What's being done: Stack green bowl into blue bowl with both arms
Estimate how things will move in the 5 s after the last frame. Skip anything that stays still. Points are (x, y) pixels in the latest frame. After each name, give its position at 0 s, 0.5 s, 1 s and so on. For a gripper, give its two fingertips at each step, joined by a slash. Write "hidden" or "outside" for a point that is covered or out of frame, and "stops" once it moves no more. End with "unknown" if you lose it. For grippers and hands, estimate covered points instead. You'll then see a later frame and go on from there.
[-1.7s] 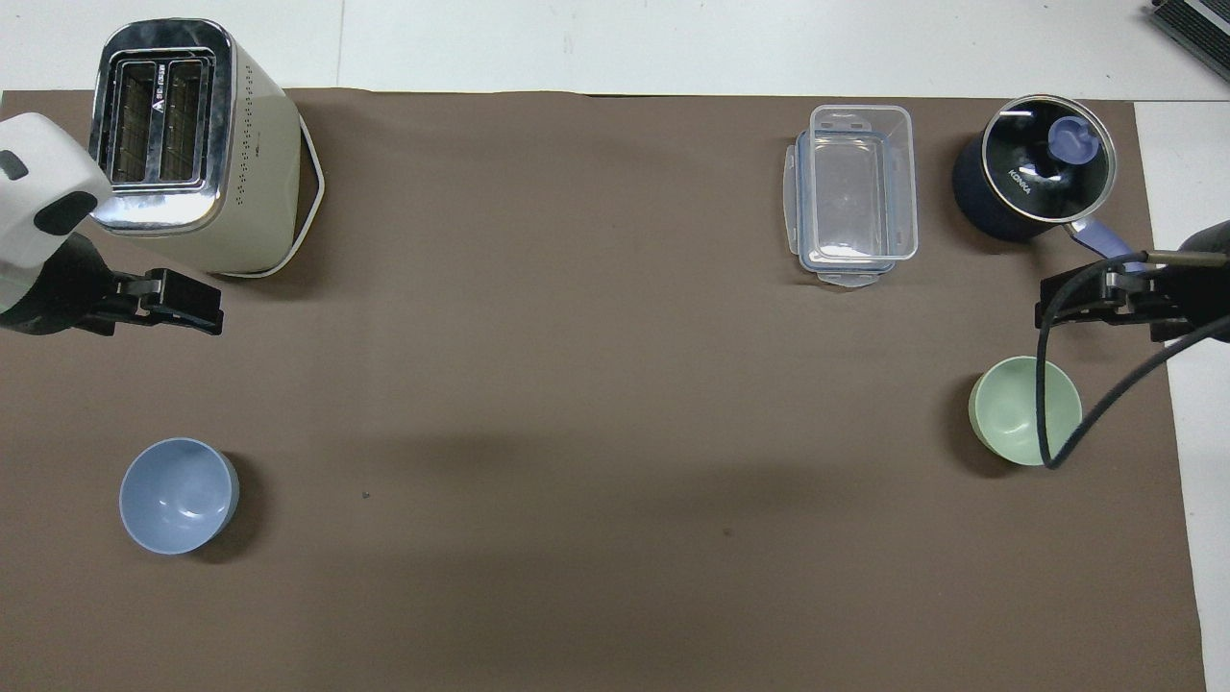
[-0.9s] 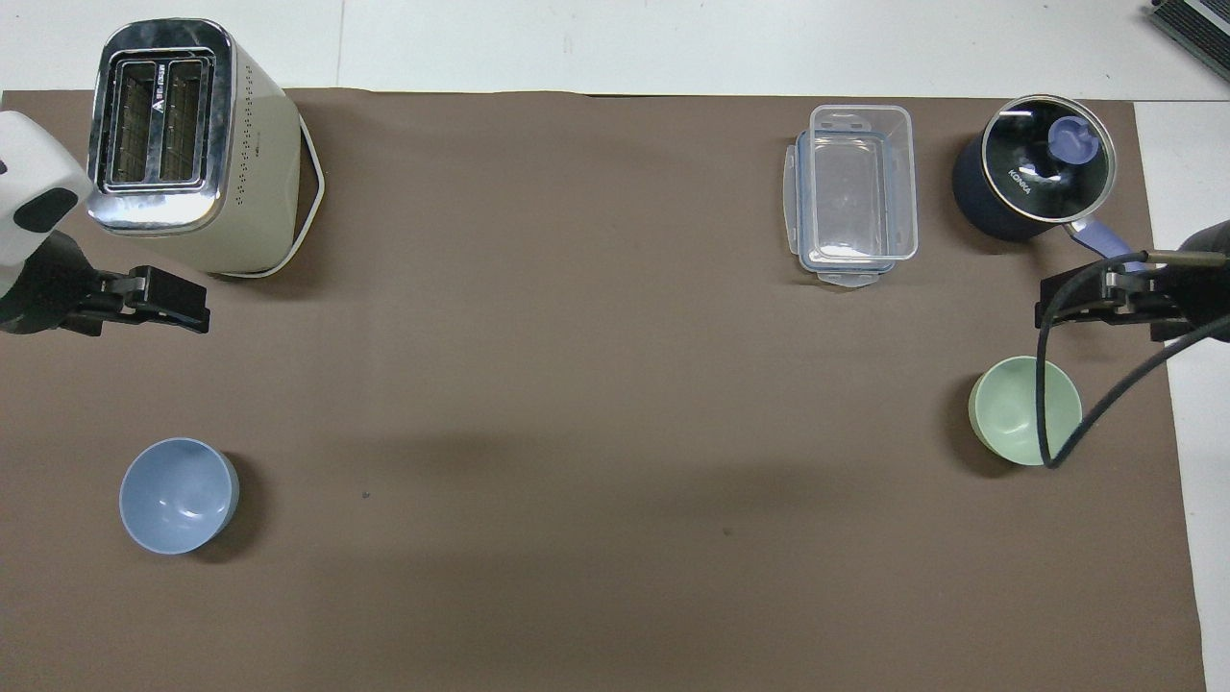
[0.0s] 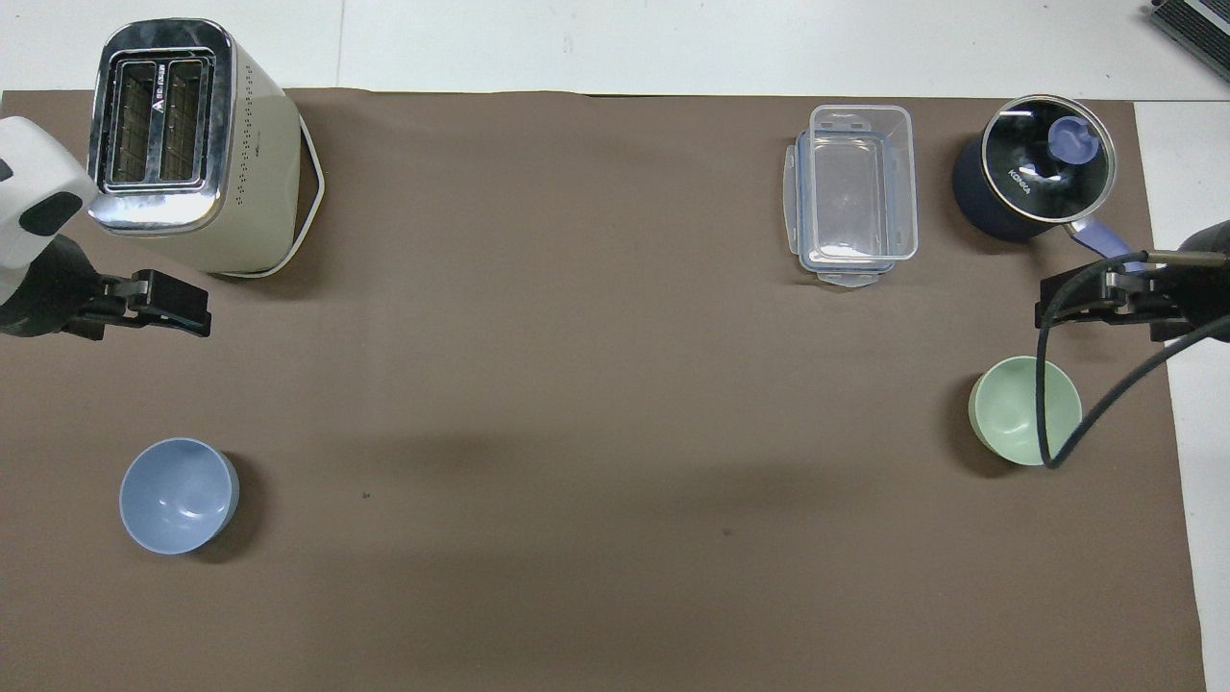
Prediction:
blue bowl: (179, 496) (179, 496) (179, 496) (179, 496) (179, 496) (179, 496) (185, 497) (195, 470) (323, 442) (502, 451) (591, 481)
robot's left gripper: (198, 324)/(97, 329) (177, 330)/(77, 339) (172, 333)/(72, 341) (105, 368)/(12, 368) (65, 441)/outside (150, 482)/(81, 477) (160, 495)/(146, 495) (134, 476)/(129, 476) (276, 438)/(271, 438) (460, 451)/(456, 451) (554, 485)/(545, 486)
robot's right gripper: (1155, 327)/(1044, 316) (1155, 327)/(1044, 316) (1155, 316)/(1045, 305) (1155, 315)/(1044, 306) (1157, 313)/(1046, 308) (1181, 301)/(1073, 291) (1182, 328)/(1090, 321) (1150, 383)/(1072, 373) (1109, 408)/(1039, 398) (1099, 413)/(1034, 403) (1072, 412)/(1048, 408)

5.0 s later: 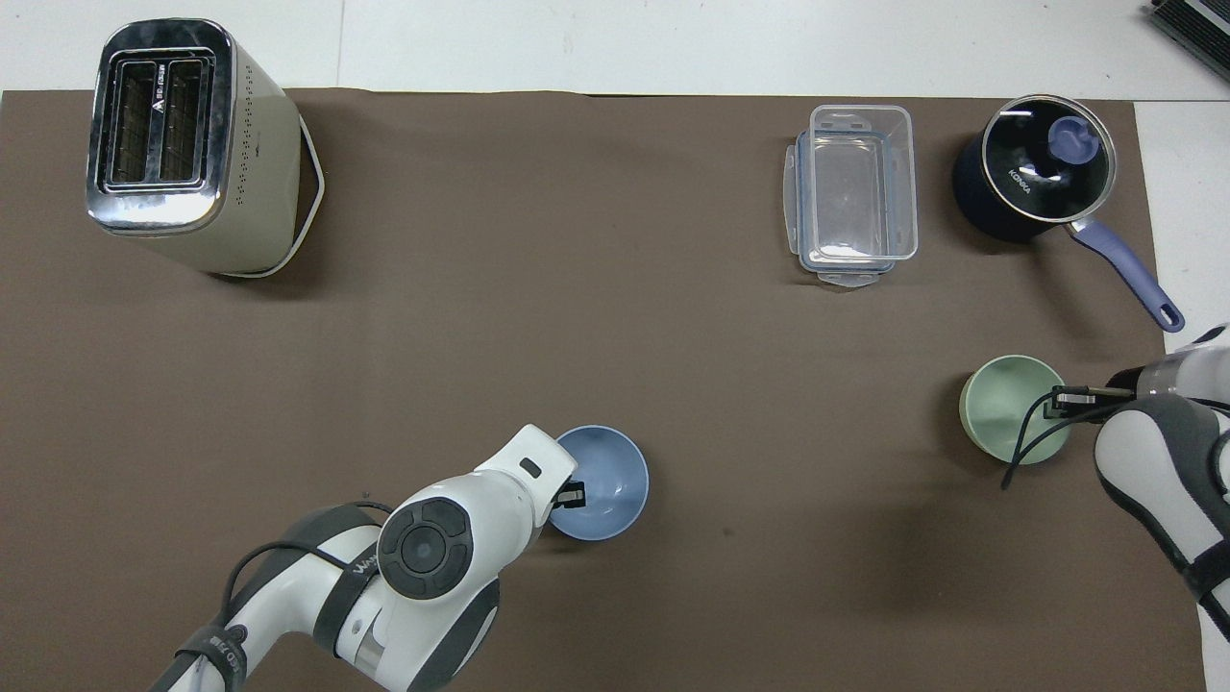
green bowl: (1015, 408) (998, 416) (945, 430) (783, 458) (640, 477) (581, 481) (569, 482) stops
robot's left gripper: (554, 484)/(544, 484) (500, 394)/(439, 407) (341, 334)/(262, 341) (200, 330)/(105, 333) (146, 332)/(41, 334) (132, 330)/(22, 332) stops
robot's right gripper: (1070, 412)/(1049, 409) (1066, 415)/(1063, 414) (1011, 430)/(1008, 430) (843, 443)/(839, 444) (692, 468)/(688, 469) (640, 472)/(637, 472) (631, 471)/(610, 474) (698, 441)/(623, 445) (867, 401)/(779, 393) (1065, 328)/(960, 318) (1130, 299)/(1017, 285)

